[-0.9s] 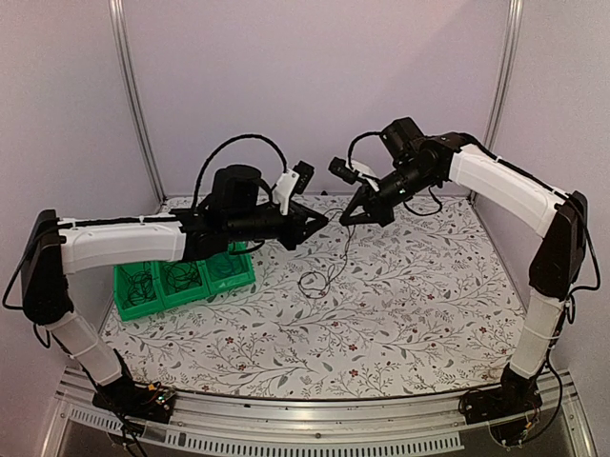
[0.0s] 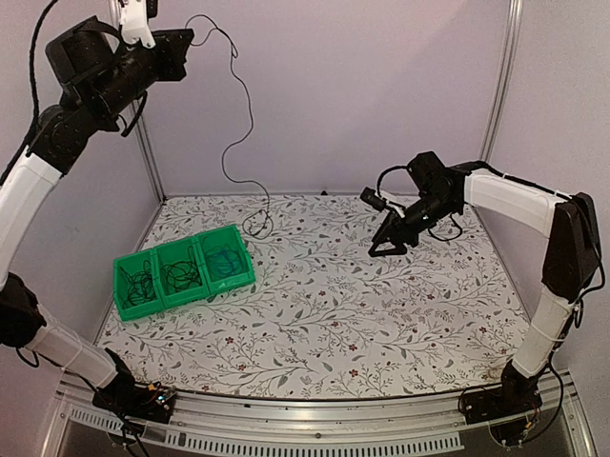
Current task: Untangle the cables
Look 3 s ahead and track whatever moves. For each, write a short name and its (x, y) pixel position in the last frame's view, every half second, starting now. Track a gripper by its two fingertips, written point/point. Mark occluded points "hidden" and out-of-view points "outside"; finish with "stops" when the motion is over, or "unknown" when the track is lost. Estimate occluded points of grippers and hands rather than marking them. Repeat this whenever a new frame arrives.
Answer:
thin black cable: (240, 141) (215, 184) (190, 227) (180, 255) (181, 266) stops
robot's left gripper: (192, 36)/(192, 36) (133, 68)/(133, 68) (138, 164)/(138, 164) (154, 220)/(154, 220) (162, 251)/(162, 251) (161, 262)/(175, 261) (163, 168)/(188, 164)
robot's right gripper: (371, 254)/(375, 242) (370, 259)/(375, 249) (371, 264)/(376, 254) (373, 270)/(378, 260) (375, 273)/(379, 262) (381, 252)/(387, 240) (395, 187)/(415, 174)

